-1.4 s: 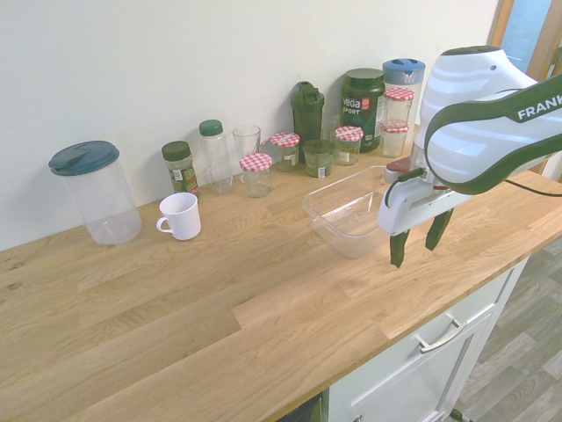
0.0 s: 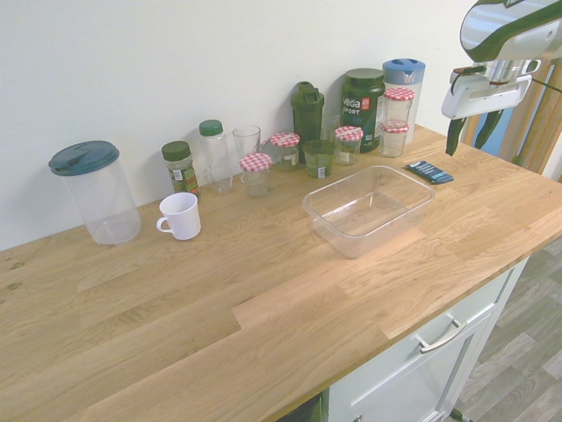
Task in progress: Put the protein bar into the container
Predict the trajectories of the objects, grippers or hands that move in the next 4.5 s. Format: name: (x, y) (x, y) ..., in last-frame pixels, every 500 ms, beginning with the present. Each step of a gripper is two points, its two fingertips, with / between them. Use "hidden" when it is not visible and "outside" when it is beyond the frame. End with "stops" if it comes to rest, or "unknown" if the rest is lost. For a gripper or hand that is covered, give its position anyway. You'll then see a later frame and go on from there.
dark blue protein bar: (429, 172) (429, 172) (429, 172) (430, 172) (431, 171) (429, 163) (426, 152) (414, 170) (393, 188) (382, 188)
robot gripper: (450, 155)/(478, 148) (441, 170)/(465, 161) (435, 182)/(458, 172) (434, 182)/(454, 173) (435, 180)/(449, 172) (434, 172)/(447, 164) (433, 162)/(446, 154) (422, 182)/(435, 172) (402, 200)/(415, 189) (391, 200)/(405, 189)

